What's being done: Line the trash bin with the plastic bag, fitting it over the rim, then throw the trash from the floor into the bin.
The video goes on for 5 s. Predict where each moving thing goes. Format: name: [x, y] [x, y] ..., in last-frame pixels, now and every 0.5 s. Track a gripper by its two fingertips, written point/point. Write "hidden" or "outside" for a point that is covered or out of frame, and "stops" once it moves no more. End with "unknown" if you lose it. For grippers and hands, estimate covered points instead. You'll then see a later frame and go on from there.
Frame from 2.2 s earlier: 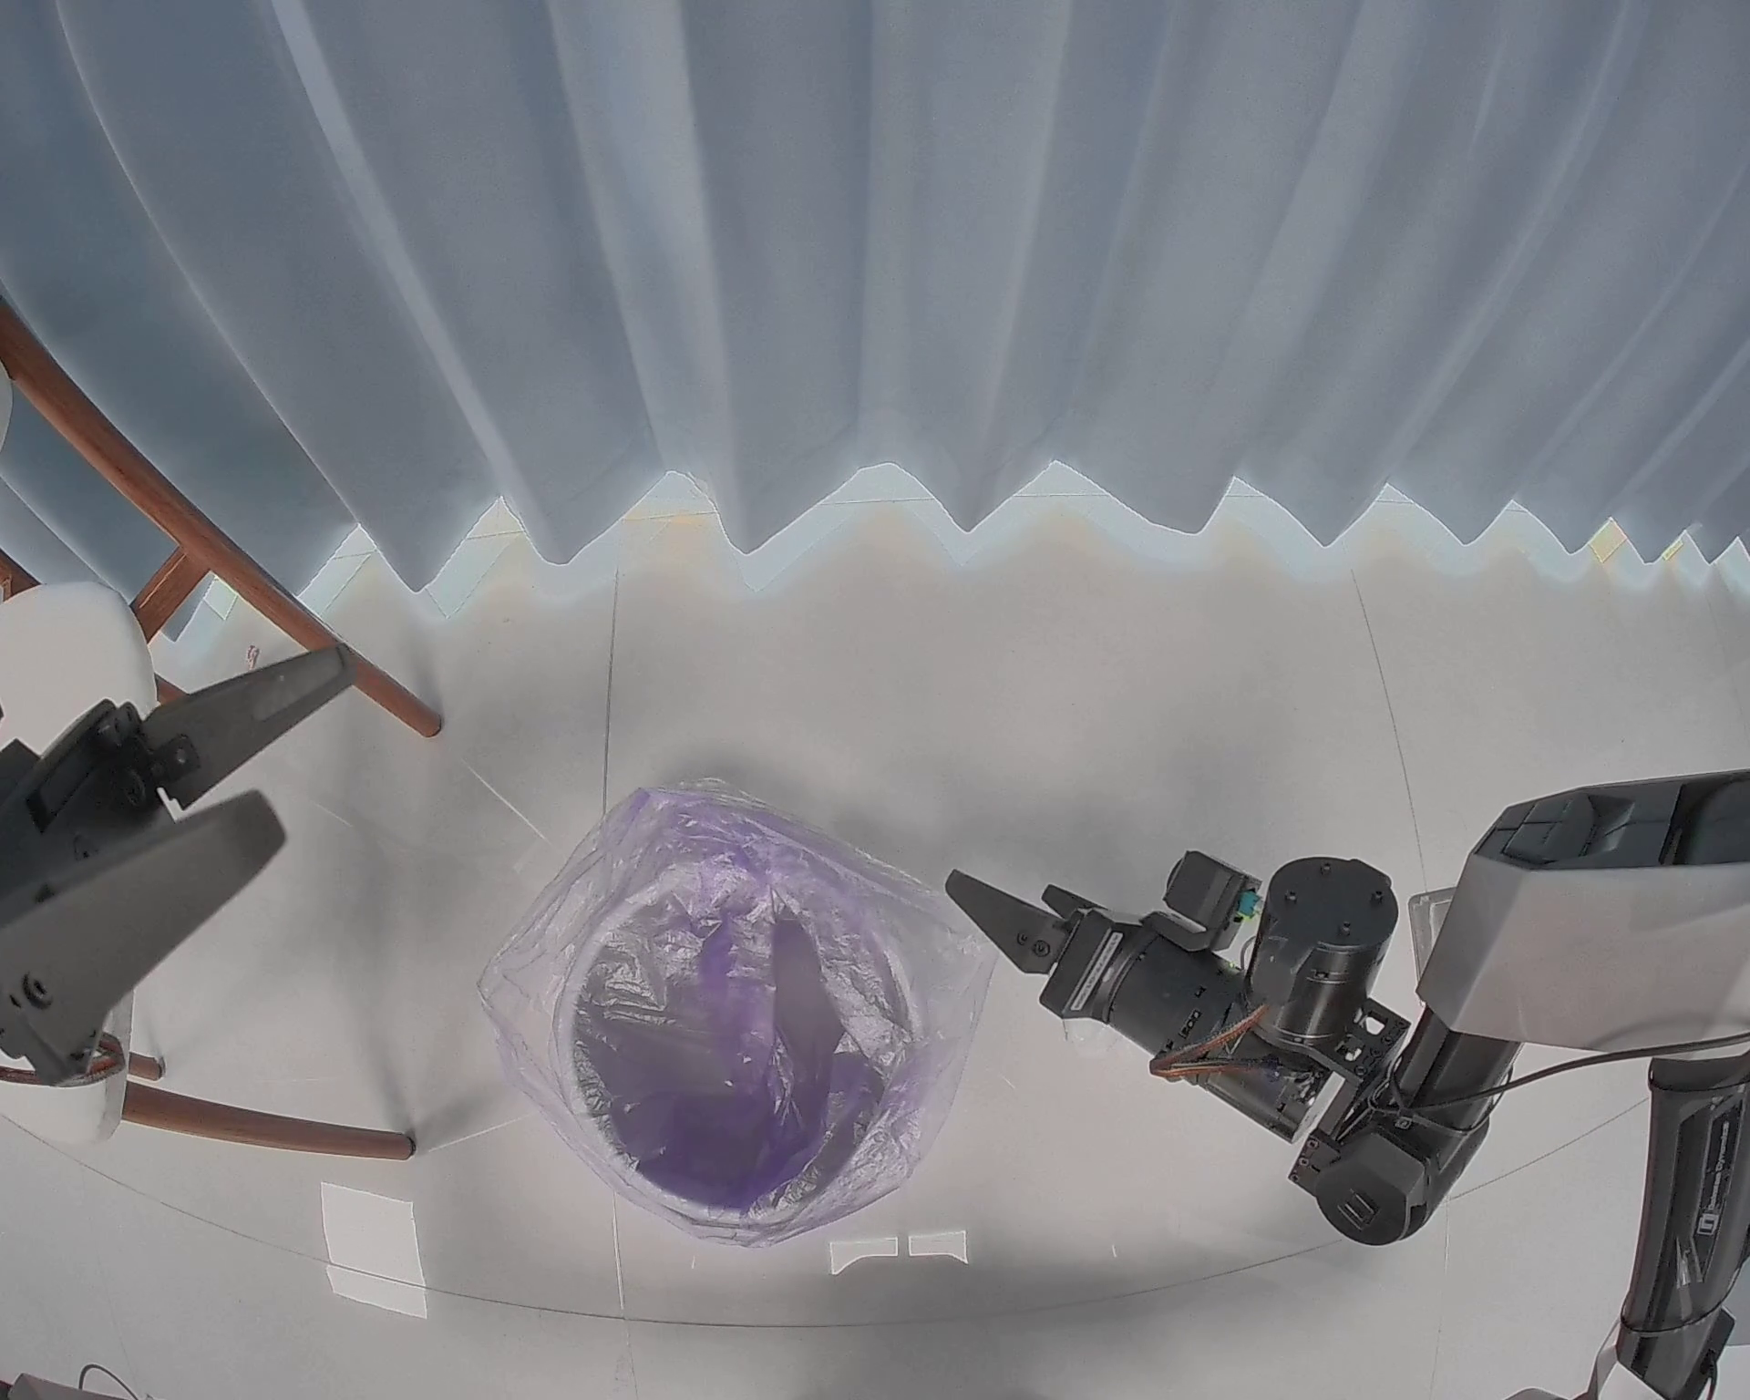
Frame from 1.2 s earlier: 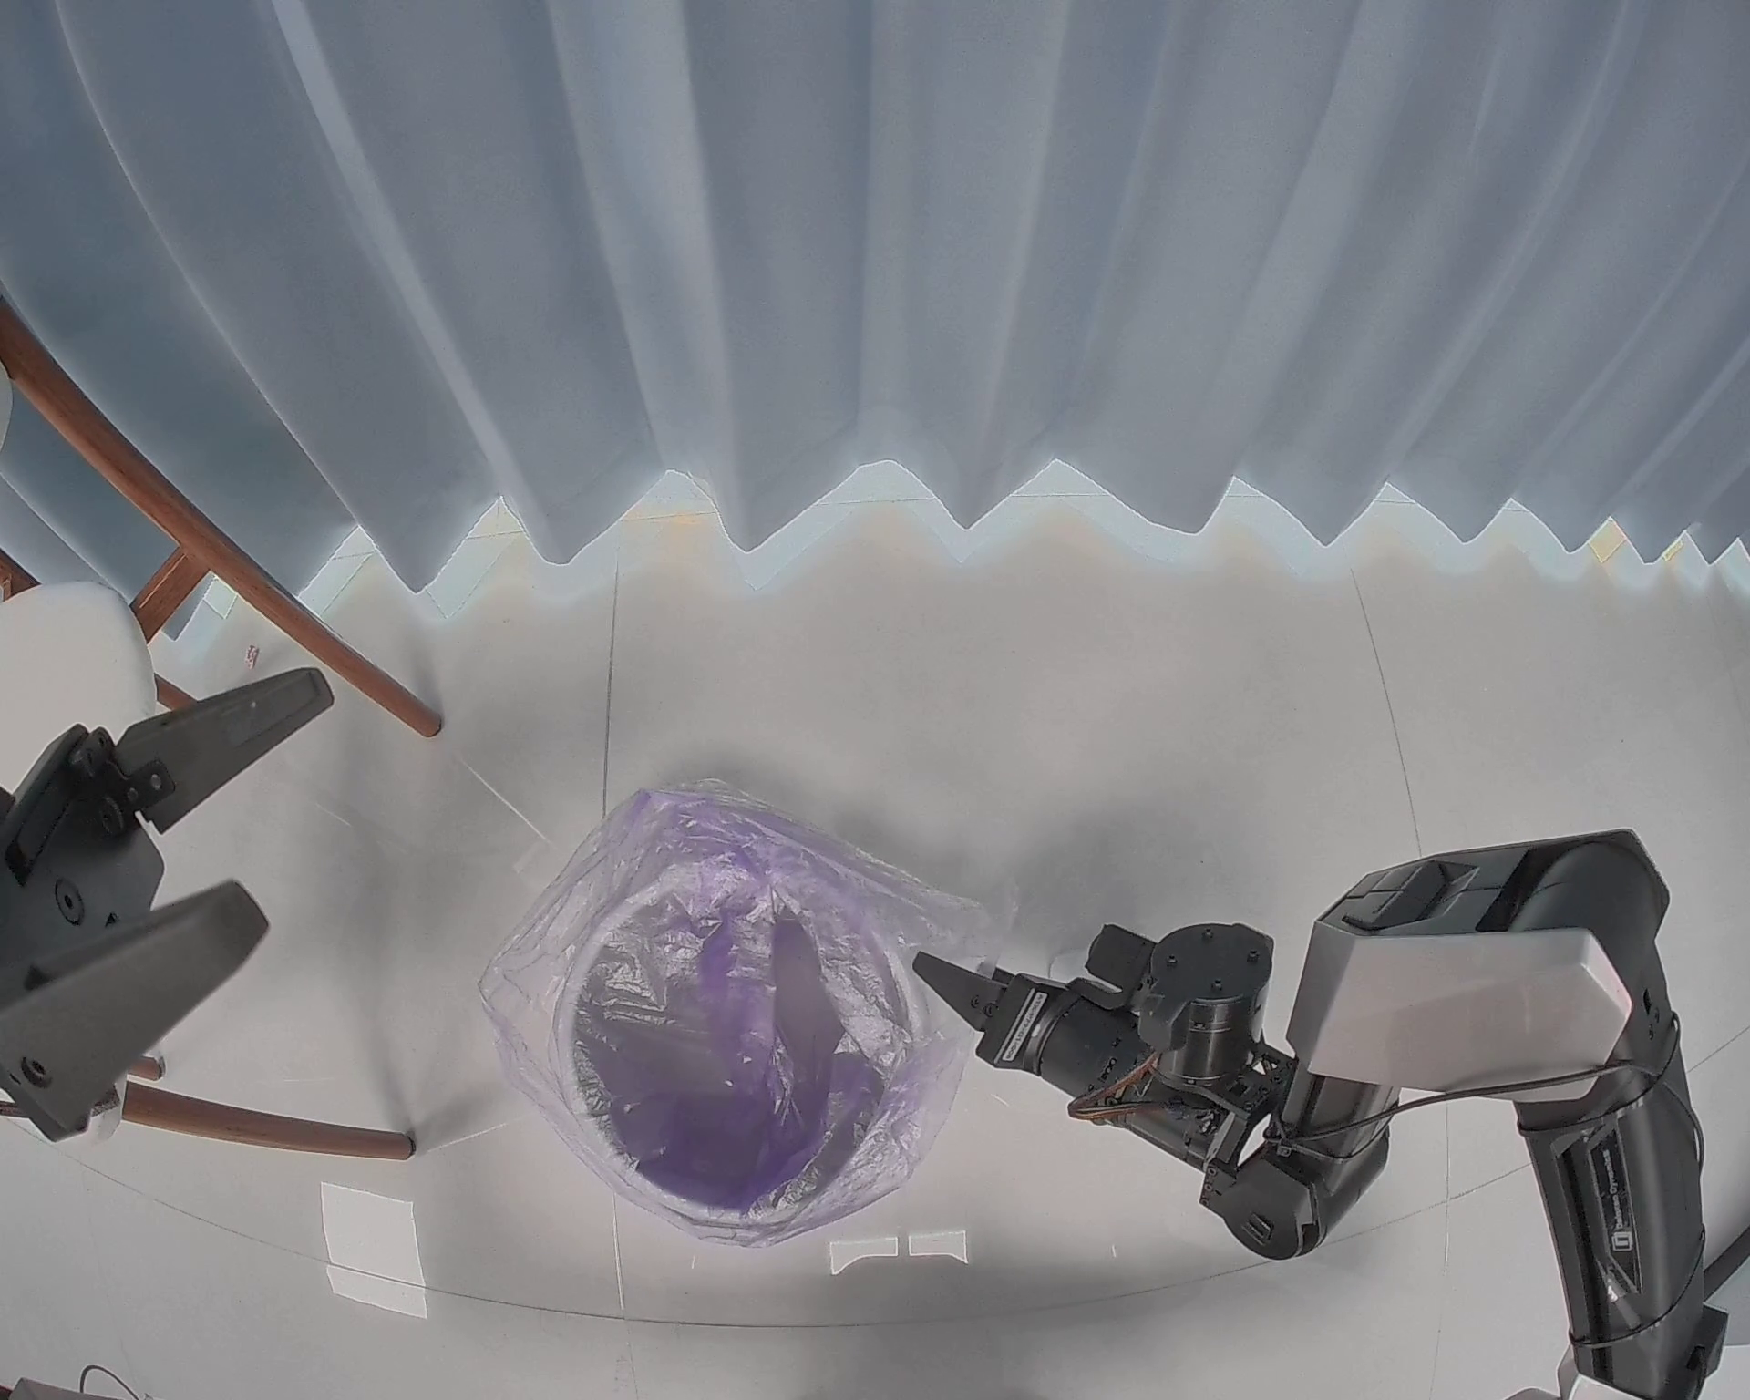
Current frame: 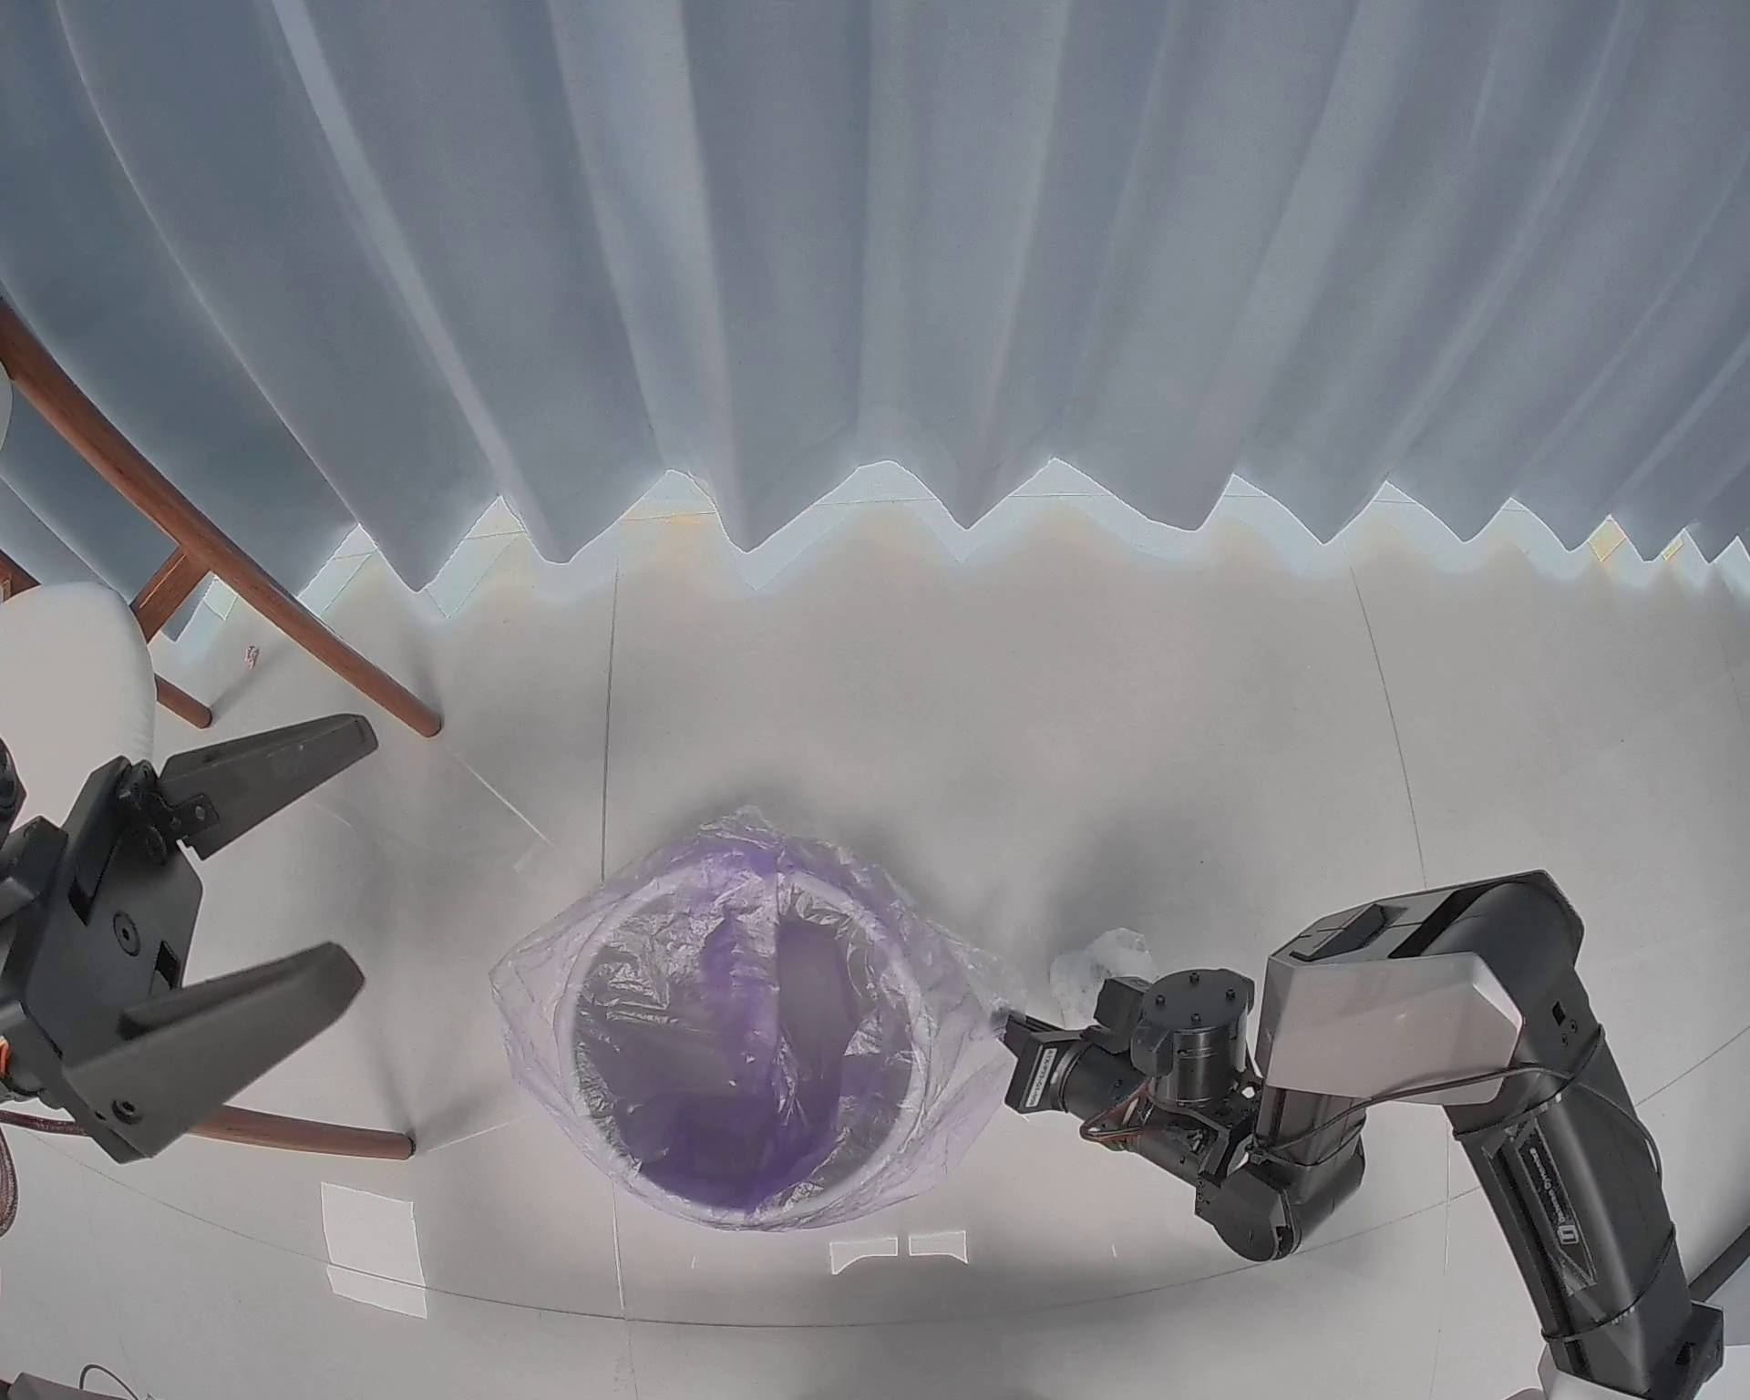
purple plastic bag: [749, 1023] [750, 1023] [753, 1023] [755, 1023] [755, 1023] [755, 1023] [755, 1000] [758, 909] [760, 830] [760, 783] [760, 774]
round trash bin: [744, 1034] [744, 1034] [744, 1034] [744, 1034] [744, 1034] [744, 1034] [744, 1011] [745, 917] [747, 835] [749, 786] [749, 777]
robot's left gripper: [355, 729]/[327, 968] [354, 728]/[323, 975] [358, 724]/[319, 983] [326, 623]/[294, 785] [354, 679]/[367, 779] [335, 532]/[378, 518] [372, 560]/[427, 536] [436, 646]/[516, 616] [531, 834]/[617, 790] [582, 1030]/[681, 1012] [578, 1026]/[671, 1018]
robot's right gripper: [999, 1022]/[1005, 1022] [987, 1016]/[1020, 1015] [994, 954]/[1076, 993] [1086, 909]/[1150, 907] [1231, 898]/[1284, 831] [1231, 997]/[1283, 897] [1226, 994]/[1281, 895] [1216, 992]/[1276, 899] stops

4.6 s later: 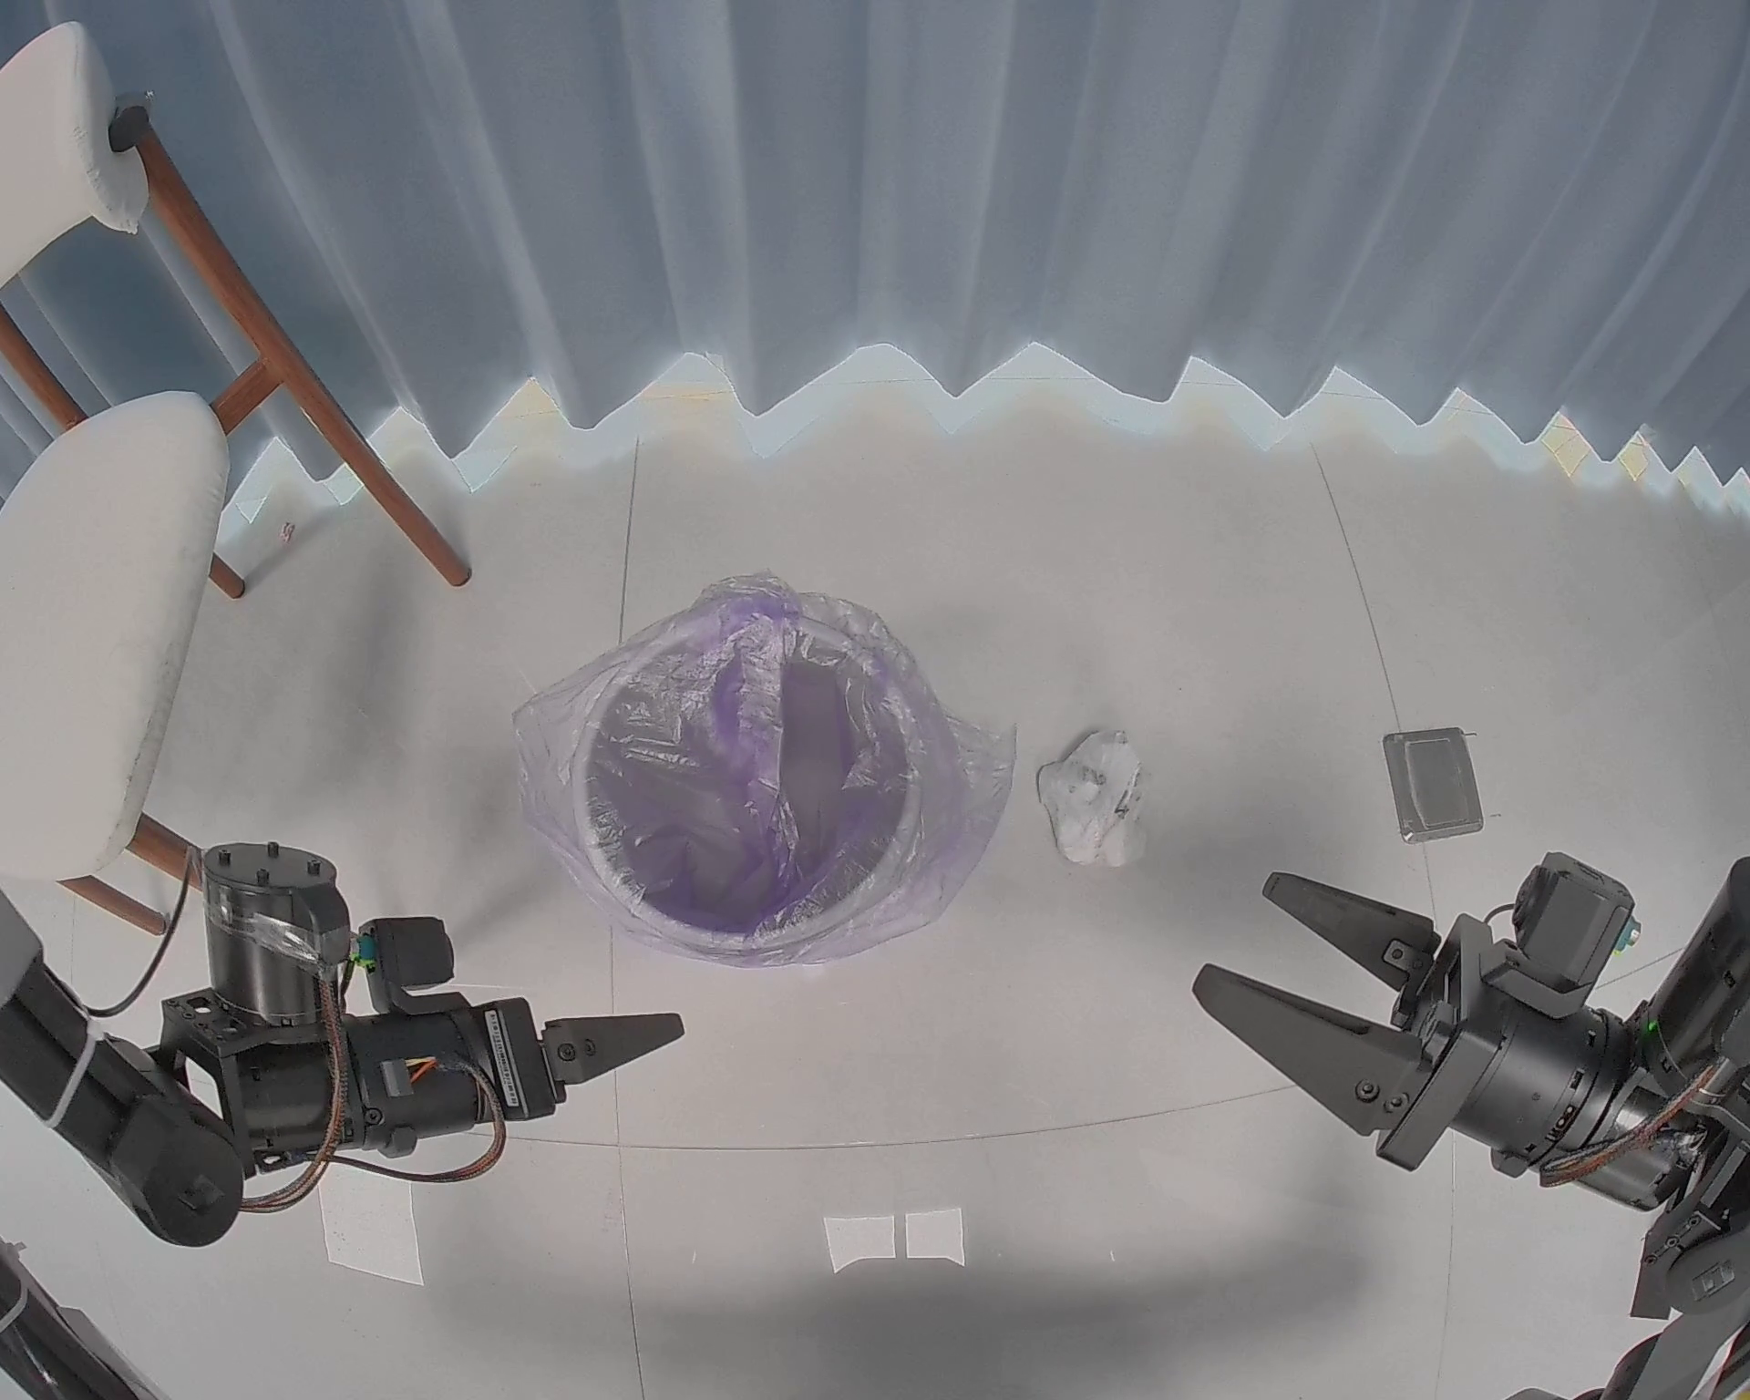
robot's left gripper: [578, 1044]/[676, 1026] [578, 1037]/[668, 1028] [576, 1066]/[650, 1028] [608, 1032]/[665, 970] [623, 995]/[678, 926] [634, 979]/[690, 907] [606, 1008]/[689, 955] [602, 1013]/[695, 977] [613, 971]/[711, 937] [545, 683]/[625, 648] [373, 447]/[399, 396]
robot's right gripper: [1212, 990]/[1276, 900] [1214, 986]/[1277, 897] [1214, 986]/[1278, 898] [1211, 992]/[1277, 901] [1209, 997]/[1275, 905] [1203, 1017]/[1272, 918] [1183, 1044]/[1258, 946] [1179, 1048]/[1255, 952] [1190, 1031]/[1261, 943] [1106, 1026]/[1182, 1037] [969, 991]/[1074, 1021]

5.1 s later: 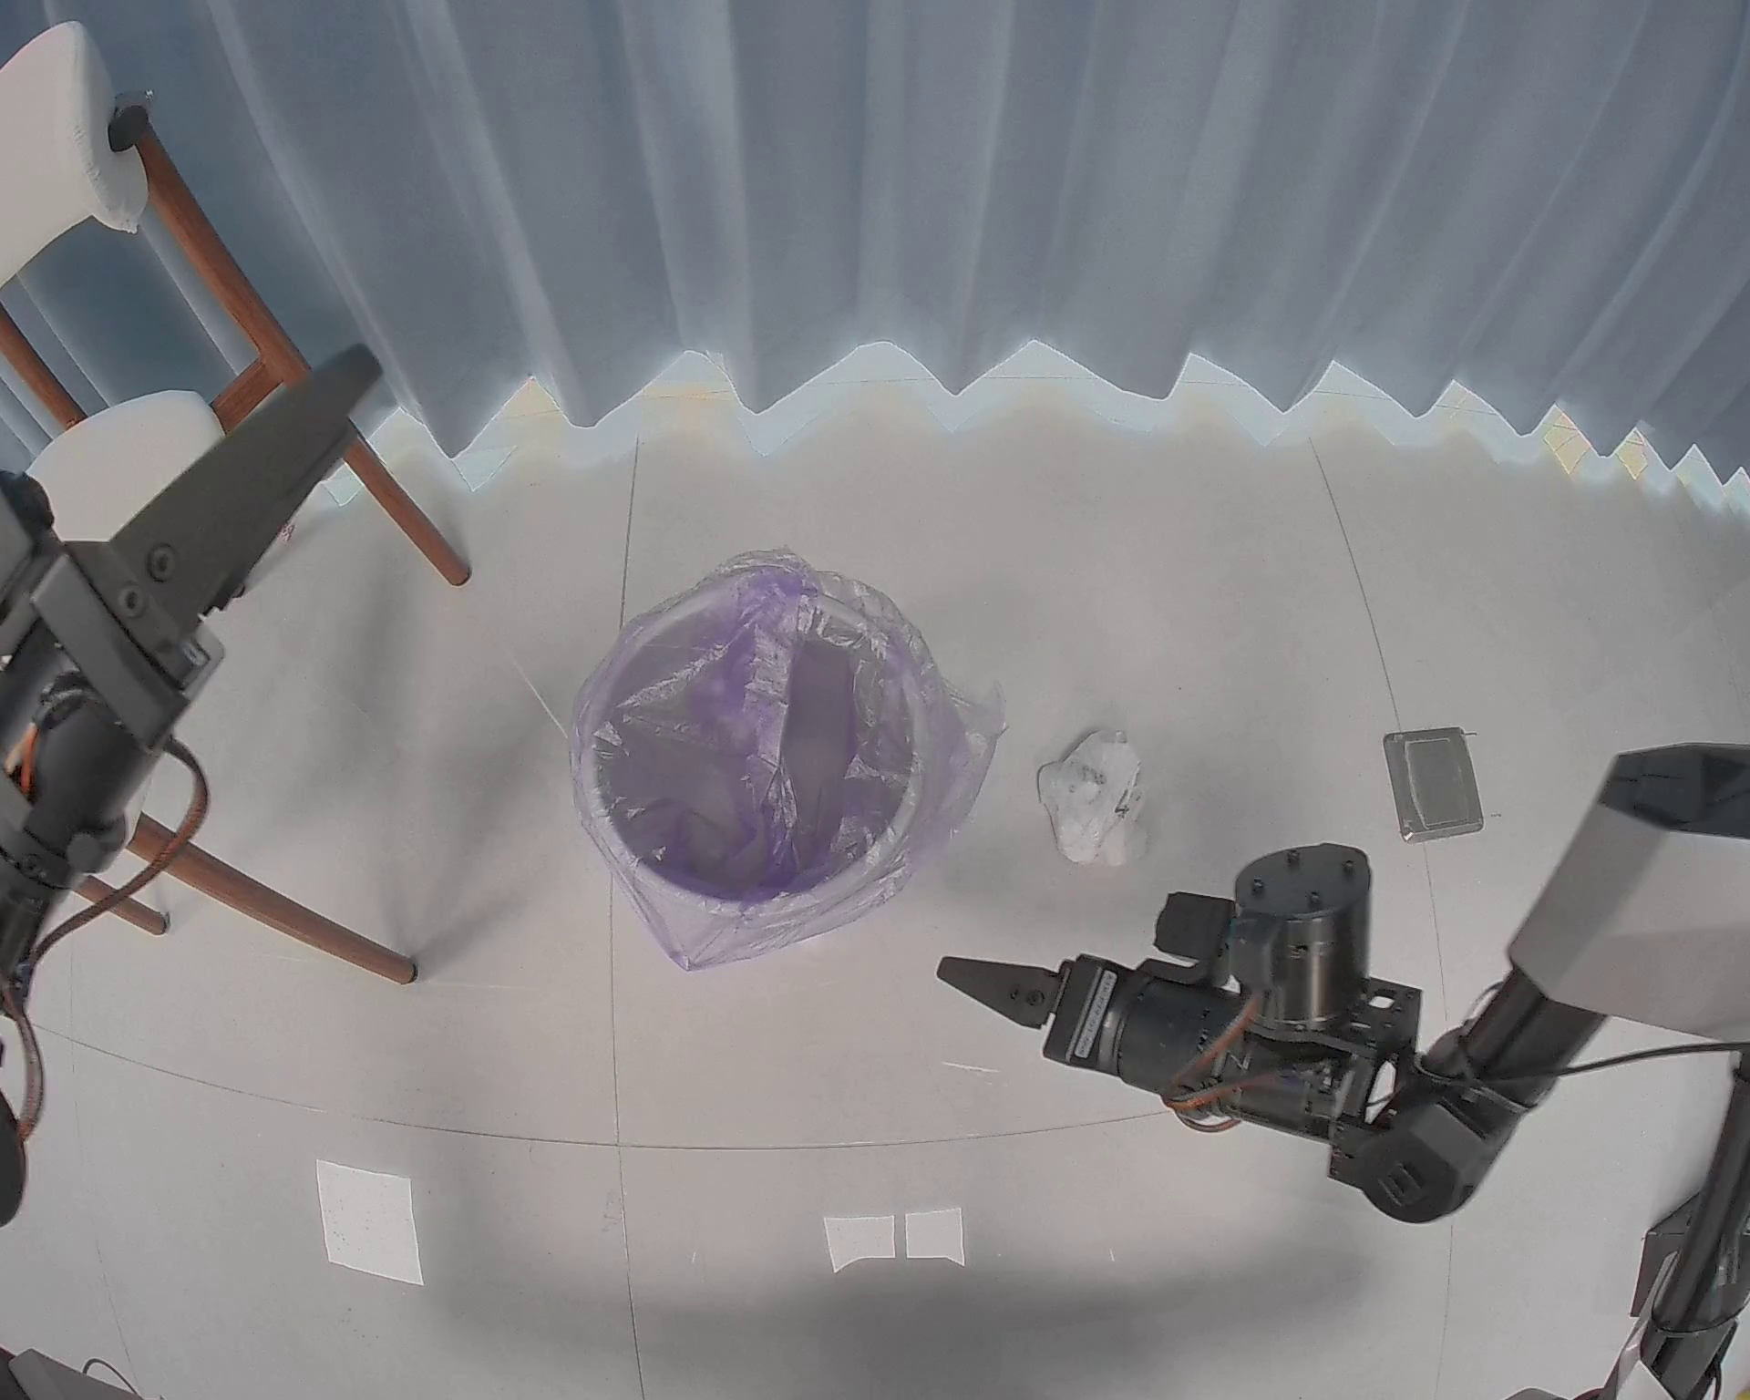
purple plastic bag: [776, 757] [776, 757] [774, 798] [772, 800] [770, 802] [768, 804] [763, 804] [758, 804] [727, 816] [688, 831] [705, 871]
round trash bin: [760, 749] [760, 749] [757, 787] [757, 788] [757, 789] [757, 790] [757, 790] [757, 790] [730, 810] [695, 835] [712, 873]
robot's left gripper: [335, 421]/[349, 362] [163, 452]/[120, 379] [53, 433]/outside [43, 421]/outside [46, 423]/outside [49, 429]/outside [50, 430]/outside [34, 402]/outside stops
robot's right gripper: [952, 972]/[1054, 1002] [954, 909]/[1041, 945] [968, 911]/[1052, 947] [946, 871]/[1030, 908] [929, 893]/[1014, 926] [975, 861]/[1066, 895] [1009, 846]/[1096, 893] [894, 838]/[1007, 891] [806, 840]/[927, 889] [798, 892]/[872, 922] [861, 916]/[879, 921]

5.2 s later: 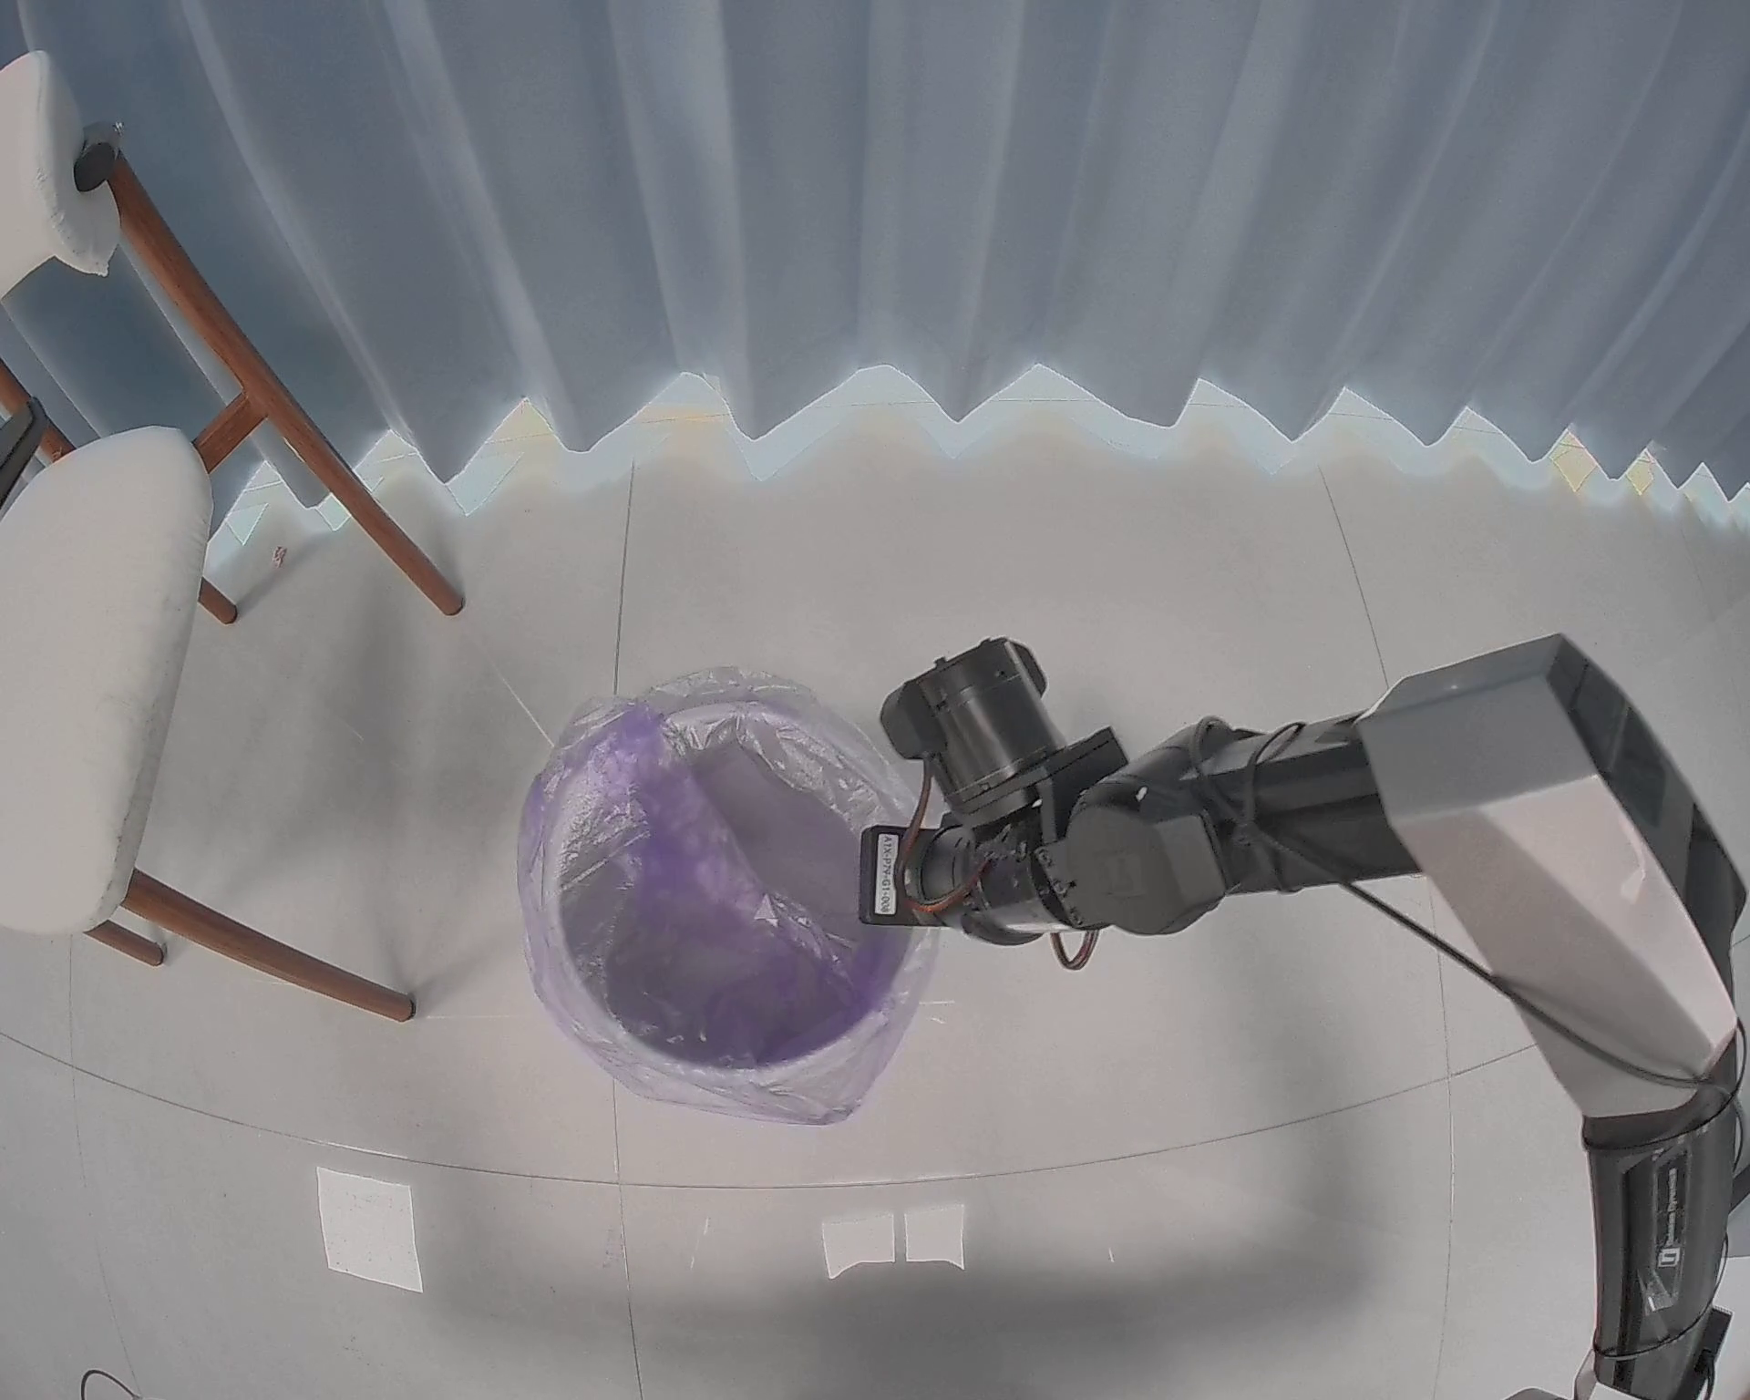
purple plastic bag: [727, 894] [807, 941] [796, 995] [853, 950] [909, 905] [943, 878] [943, 878] [943, 878] [941, 791] [943, 754] [757, 767]
round trash bin: [733, 891] [812, 946] [804, 998] [863, 952] [922, 906] [957, 878] [957, 878] [957, 878] [957, 791] [961, 754] [761, 762]
robot's left gripper: [24, 403]/outside [28, 406]/outside [33, 413]/outside [32, 411]/outside [42, 439]/outside [89, 515]/outside [475, 909]/[517, 942] [672, 1004]/[752, 1023] [711, 1117]/[788, 1116] [691, 1077]/[745, 1020] [693, 1022]/[736, 951]
robot's right gripper: [901, 890]/[920, 890] [959, 883]/[976, 876] [937, 935]/[965, 922] [870, 880]/[1003, 845] [947, 754]/[1080, 760] [1063, 694]/[1172, 729] [1284, 724]/[1332, 817] [1398, 877]/[1418, 972] [1403, 916]/[1410, 1021] [1343, 967]/[1385, 1044] [1395, 815]/[1411, 920]

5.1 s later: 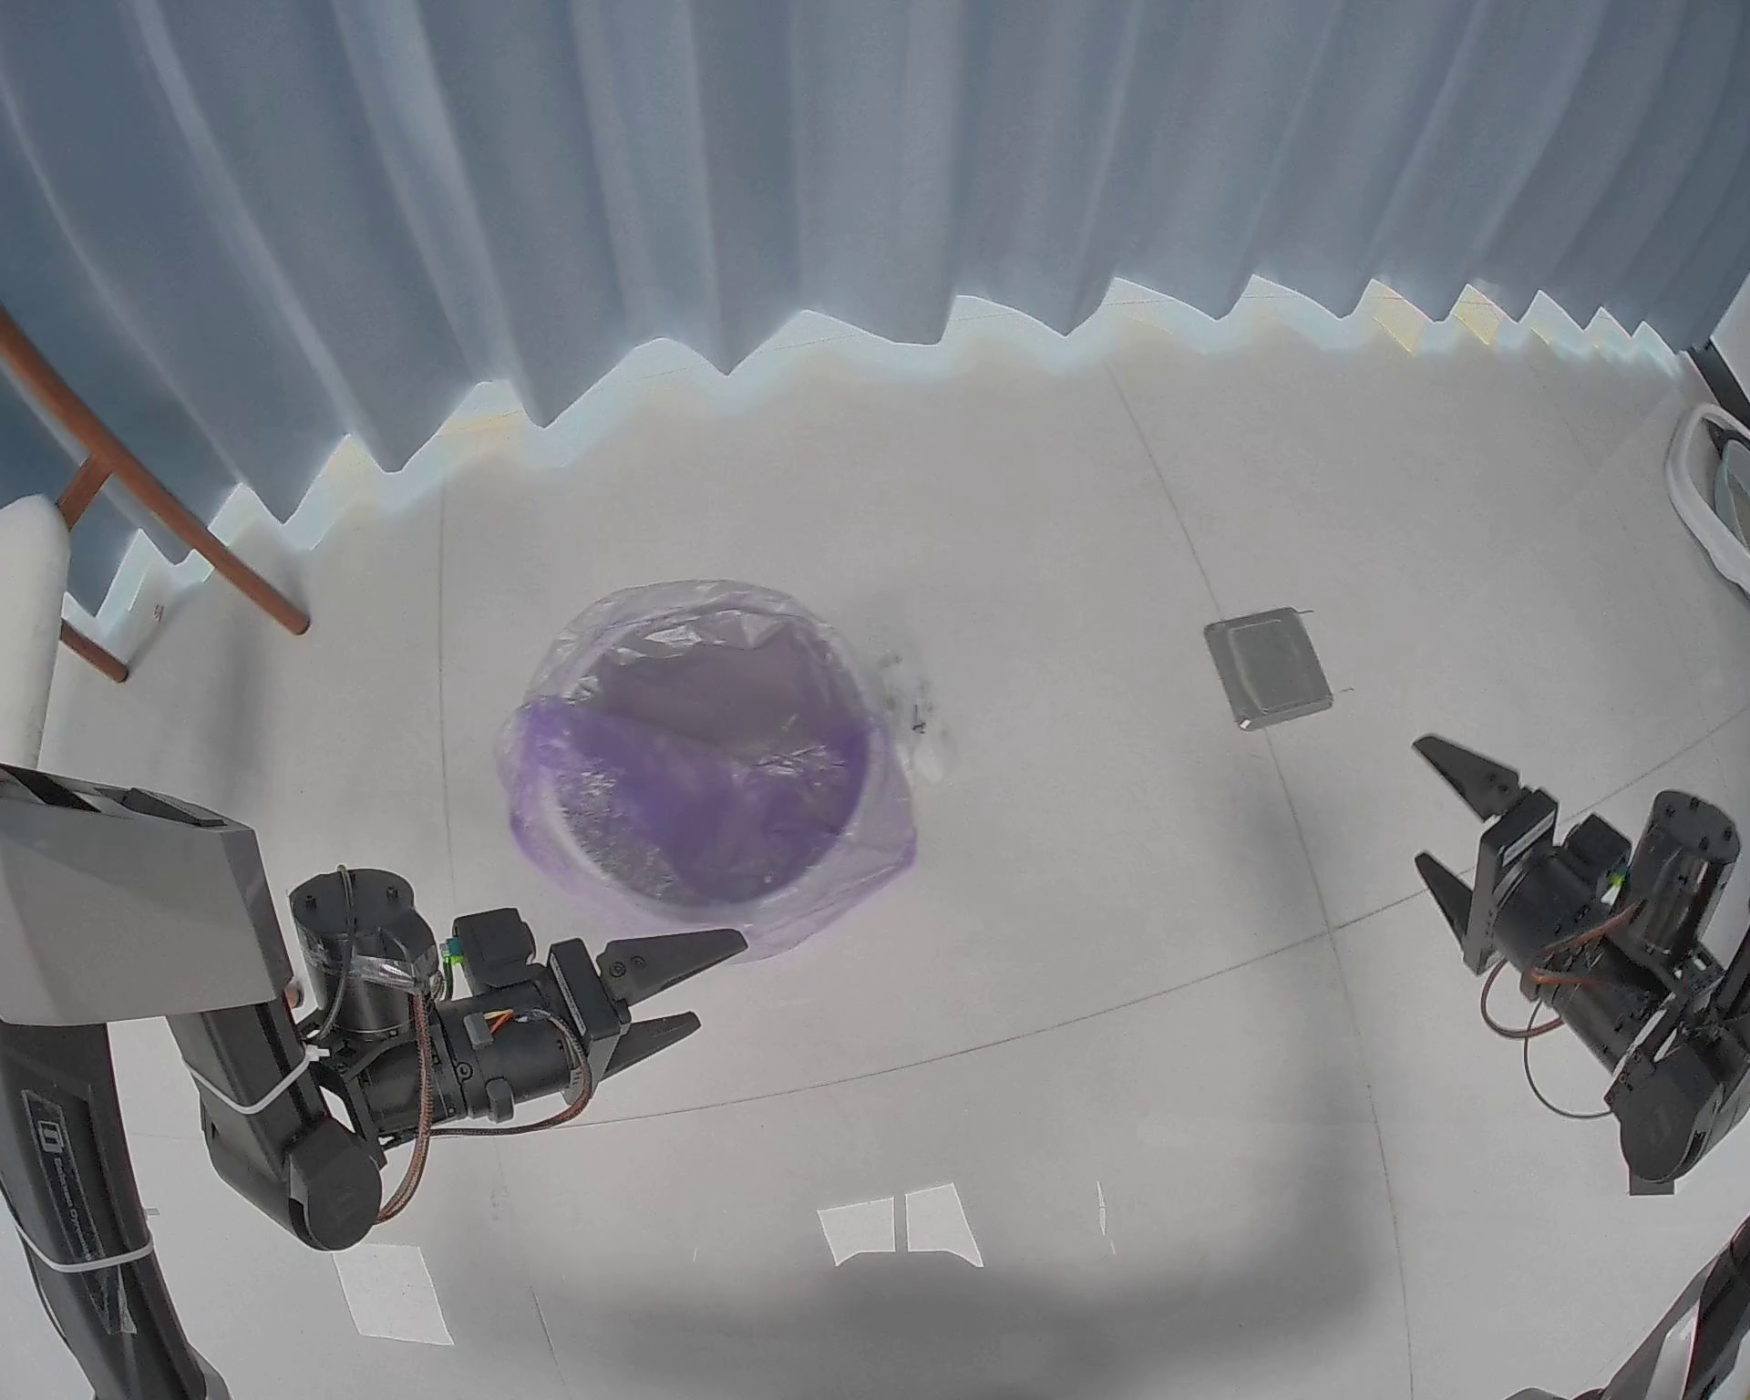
purple plastic bag: [711, 771] [659, 787] [674, 786] [836, 772] [945, 766] [957, 770] [960, 771] [960, 771] [961, 773] [965, 782] [965, 787]
round trash bin: [711, 766] [656, 782] [673, 780] [848, 768] [964, 763] [977, 767] stops
robot's left gripper: [693, 1017]/[735, 945] [680, 974]/[717, 900] [658, 936]/[691, 860] [655, 931]/[688, 856] [670, 974]/[715, 902] [709, 880]/[736, 794] [738, 867]/[757, 781] [769, 850]/[779, 798] [782, 844]/[782, 839] [815, 904]/[817, 901] [810, 938]/[812, 935]
robot's right gripper: [1420, 752]/[1420, 867] [1443, 500]/[1424, 617] [1498, 334]/[1404, 477] [1497, 315]/[1382, 468] [1510, 579]/[1465, 705] [1510, 671]/[1476, 792] [1497, 692]/[1468, 809] [1498, 697]/[1470, 814] [1499, 700]/[1470, 817] [1506, 706]/[1477, 822] [1500, 720]/[1473, 835]

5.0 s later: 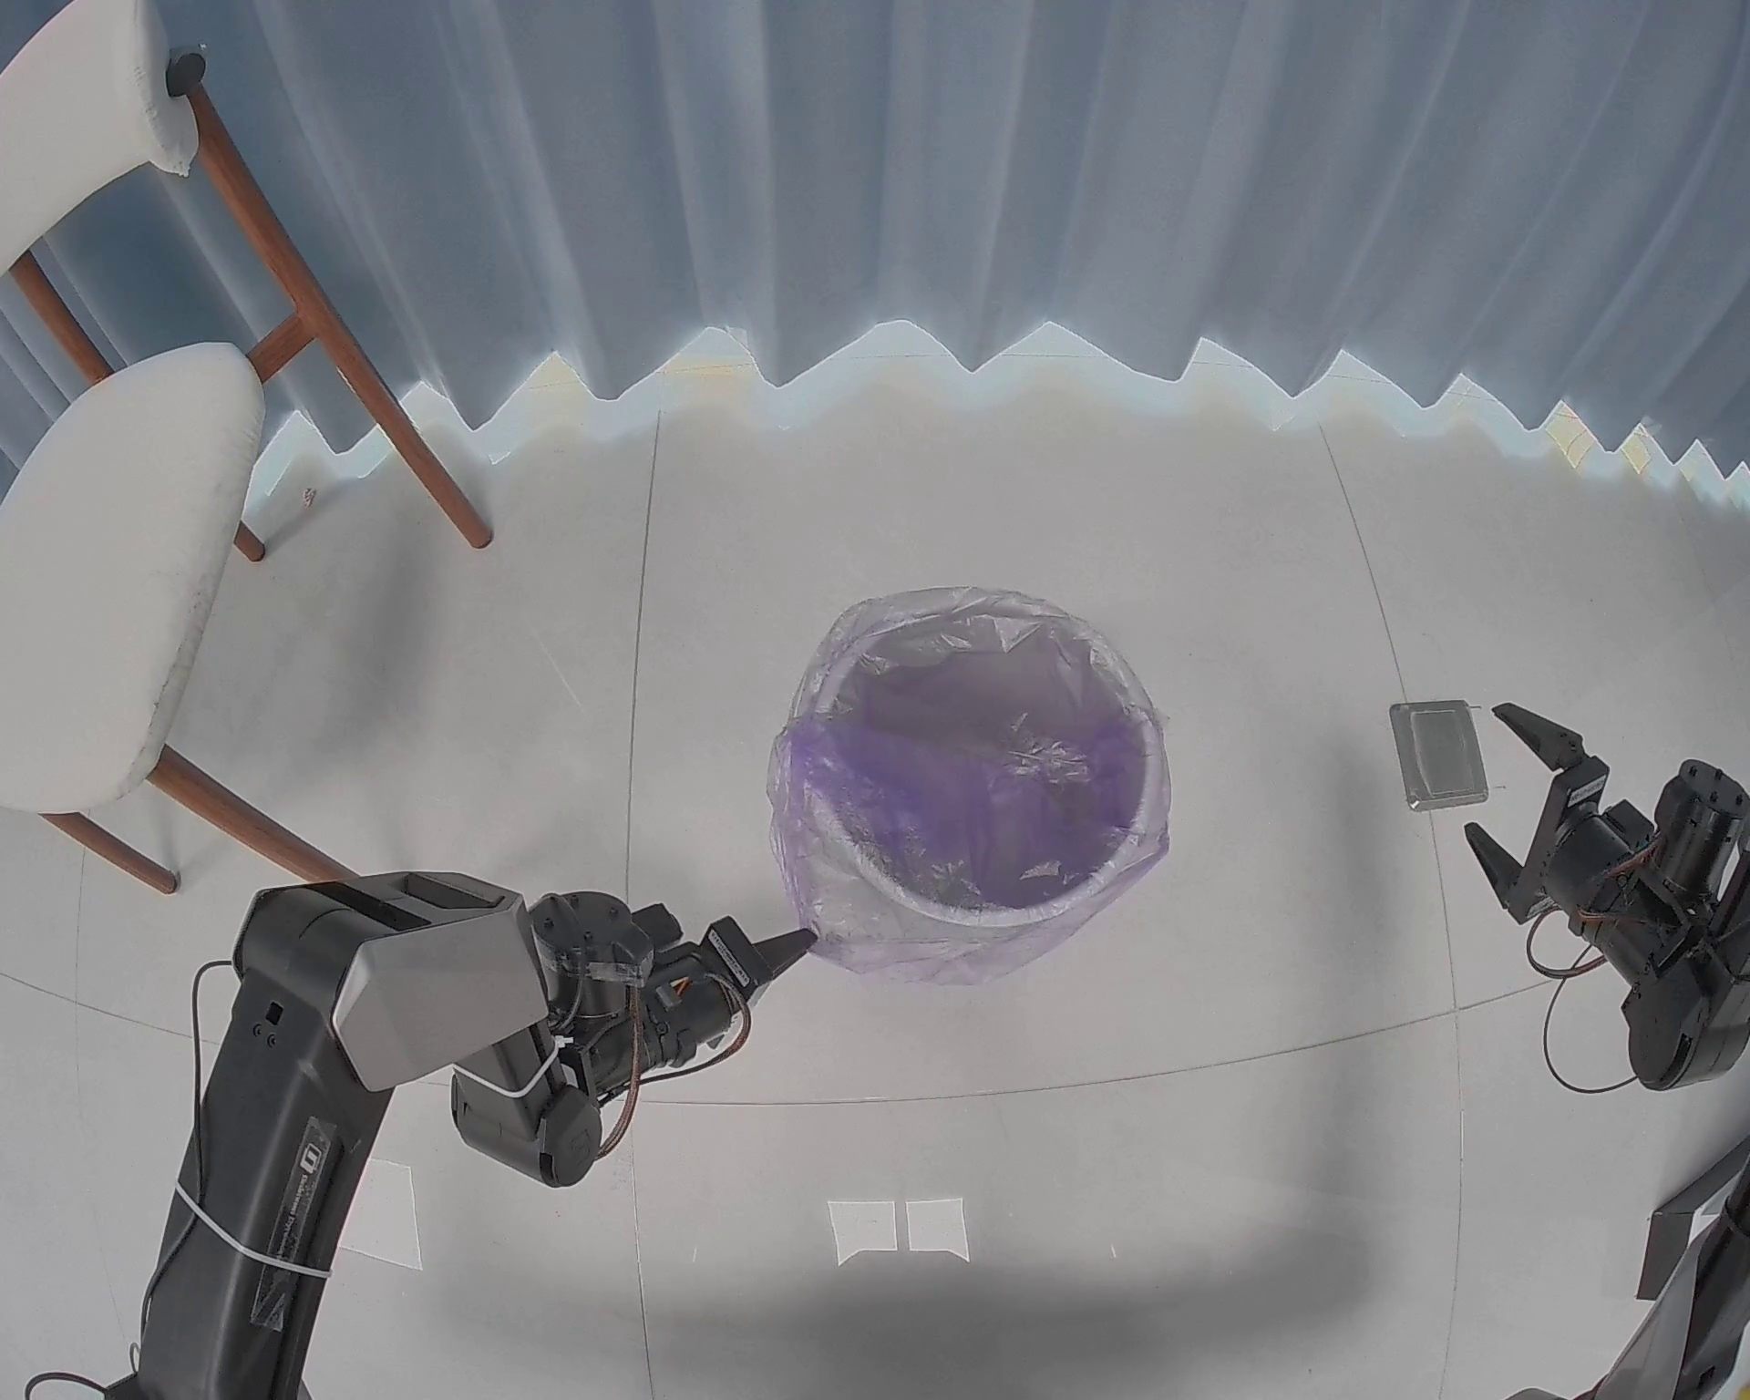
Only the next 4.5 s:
robot's left gripper: [810, 938]/[812, 935] [797, 975]/[800, 971] [784, 988]/[788, 985] [781, 986]/[785, 982] [754, 990]/[818, 923] [745, 952]/[785, 875] [654, 770]/[673, 663] [365, 313]/[285, 176] [111, 307]/outside [44, 339]/outside
robot's right gripper: [1500, 720]/[1473, 835] [1494, 732]/[1468, 846] [1493, 737]/[1467, 851] [1490, 742]/[1464, 857] [1487, 748]/[1462, 862] [1492, 751]/[1466, 865] [1497, 751]/[1470, 865] [1411, 747]/[1407, 847] [1161, 1036]/[1248, 1010] [1065, 1053]/[1151, 1036]

